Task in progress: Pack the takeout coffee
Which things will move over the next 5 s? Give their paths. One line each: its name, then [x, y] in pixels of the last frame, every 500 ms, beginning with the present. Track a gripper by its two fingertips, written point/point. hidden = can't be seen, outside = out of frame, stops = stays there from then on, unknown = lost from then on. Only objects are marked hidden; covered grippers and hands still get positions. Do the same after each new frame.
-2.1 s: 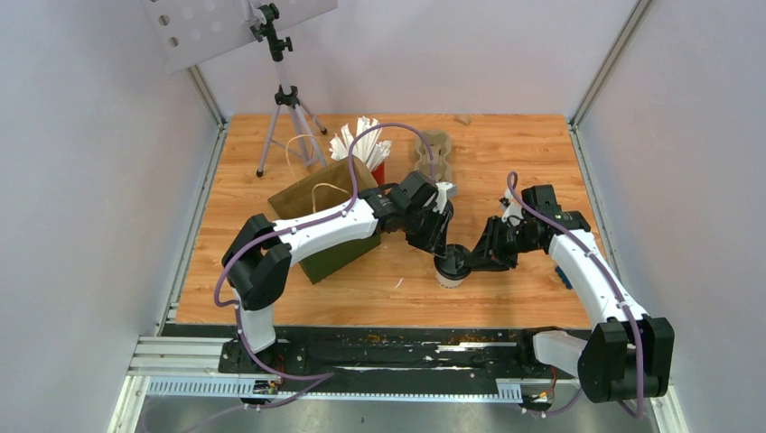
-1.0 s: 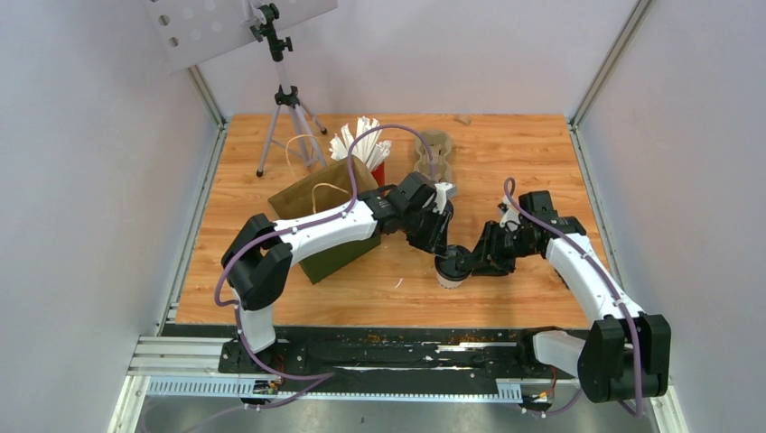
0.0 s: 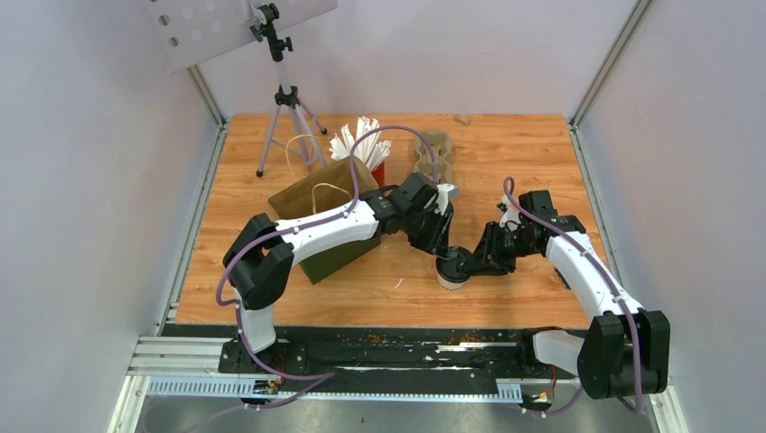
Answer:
robot's right gripper: [464, 269]/[469, 272] [460, 272]/[465, 276] [471, 250]/[482, 254] [474, 252]/[480, 254] [470, 254]/[476, 255] [469, 258]/[474, 259] [468, 258]/[473, 259] [467, 245]/[478, 248] [471, 265]/[478, 267] [466, 269]/[470, 271] [469, 266]/[479, 271]

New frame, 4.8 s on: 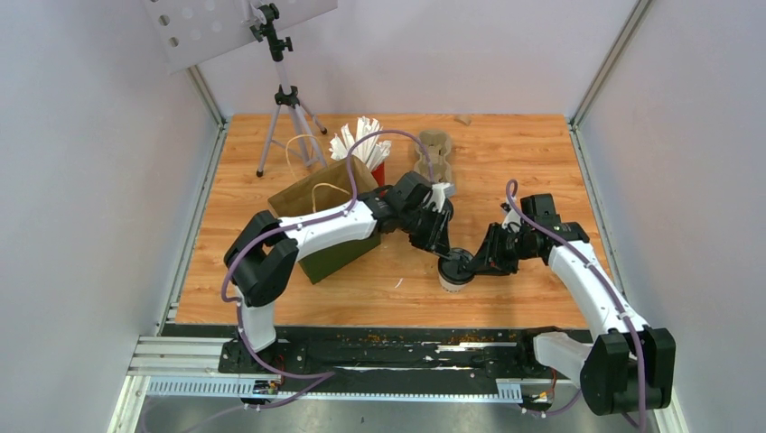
white coffee cup with black lid: [456, 269] [463, 268] [466, 268] [466, 269] [467, 269] [467, 269] [467, 269] [469, 257] stops
robot's left gripper: [446, 256]/[452, 258] [454, 239]/[465, 243] [442, 250]/[452, 252] [450, 262]/[458, 263] [448, 266]/[456, 267] [450, 269]/[455, 269] [450, 269]/[454, 269] [458, 236]/[465, 237] [421, 200]/[433, 204] [389, 201]/[402, 205] [384, 202]/[397, 207]
robot's right gripper: [467, 268]/[472, 271] [473, 253]/[489, 257] [474, 250]/[484, 252] [475, 250]/[482, 252] [475, 253]/[481, 255] [475, 255]/[481, 256] [475, 255]/[481, 256] [475, 228]/[495, 232] [463, 241]/[493, 235] [461, 251]/[490, 238] [458, 256]/[487, 241]

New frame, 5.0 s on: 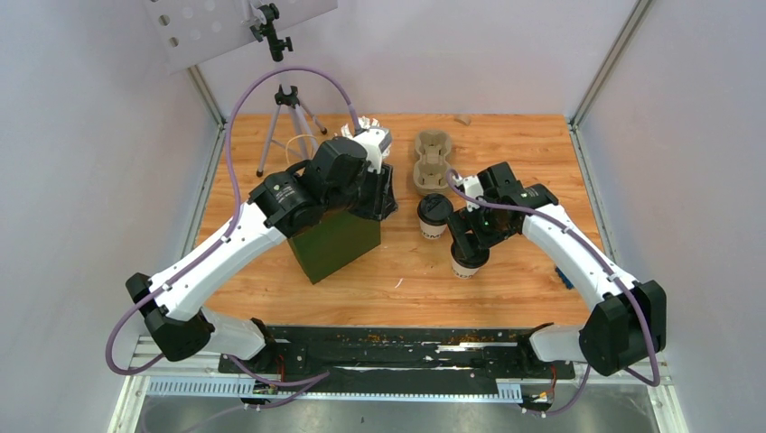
white coffee cup with black lid: [469, 256] [469, 256] [469, 256] [469, 256] [470, 255] [471, 254] [472, 254] [473, 238] [469, 224] [456, 195] [437, 186]
green paper bag: [329, 220] [329, 220] [329, 220] [329, 220] [329, 220] [329, 220] [329, 220] [329, 220] [332, 219] [348, 238] [369, 255]
robot's left gripper: [384, 202]/[397, 207] [382, 204]/[395, 208] [381, 204]/[394, 209] [377, 204]/[390, 208] [368, 206]/[381, 210] [310, 210]/[327, 212] [272, 222]/[290, 220] [265, 224]/[285, 219] [288, 222]/[289, 222] [304, 231]/[304, 231] [326, 228]/[326, 228]
robot's right gripper: [458, 256]/[487, 241] [457, 255]/[485, 240] [454, 252]/[483, 238] [455, 253]/[483, 239] [455, 254]/[483, 240] [456, 254]/[482, 241] [459, 251]/[486, 238] [462, 235]/[490, 222] [463, 222]/[492, 210] [455, 192]/[485, 181] [435, 189]/[462, 174]

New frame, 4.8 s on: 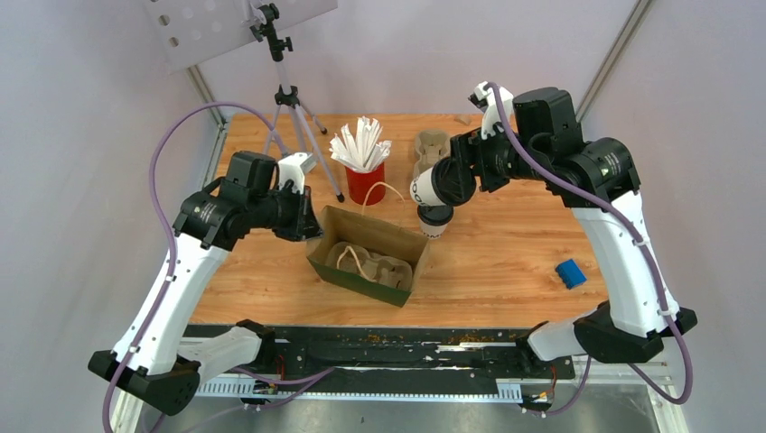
white coffee cup with black lid: [440, 184] [430, 191] [432, 197] [417, 212] [402, 227] hidden hidden hidden hidden hidden hidden
robot's left gripper: [322, 233]/[322, 233] [328, 225]/[328, 225] [319, 221]/[331, 222] [310, 219]/[330, 220] [316, 216]/[331, 216] [326, 203]/[326, 203] [315, 200]/[331, 202] [320, 214]/[326, 215] [326, 210]/[326, 210] [319, 214]/[323, 215] [294, 240]/[313, 244]
robot's right gripper: [443, 185]/[470, 171] [433, 192]/[461, 176] [439, 199]/[466, 182] [420, 214]/[445, 194] [404, 229]/[427, 207] [383, 243]/[401, 211] [379, 251]/[392, 217] [382, 271]/[392, 235] [376, 266]/[386, 230] [379, 270]/[387, 236] [385, 280]/[391, 245]

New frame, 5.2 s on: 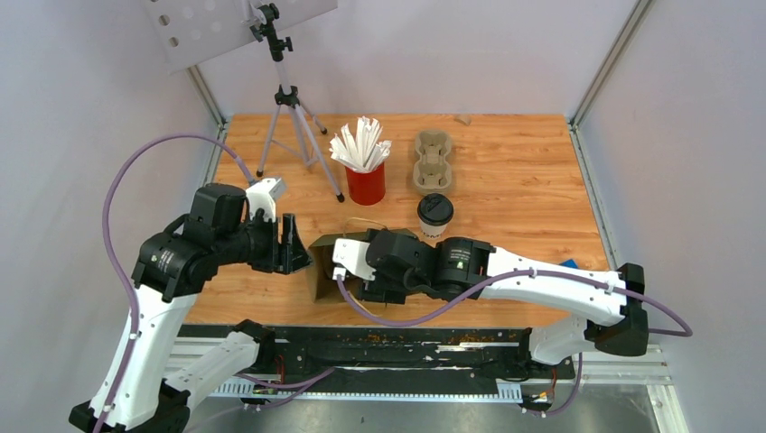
green paper bag: [364, 268] [364, 265] [363, 258] [363, 253] [362, 252] [363, 251] stops
robot's left gripper: [292, 257]/[312, 260] [309, 271]/[310, 272] [315, 253]/[316, 253] [301, 264]/[318, 268] [311, 269]/[312, 269] [316, 270]/[316, 270] [320, 269]/[320, 269] stops
robot's right gripper: [383, 283]/[389, 248] [379, 283]/[384, 249] [382, 278]/[384, 244] [381, 274]/[384, 242] [382, 274]/[383, 242] [386, 273]/[384, 242] [386, 261]/[384, 231] stops

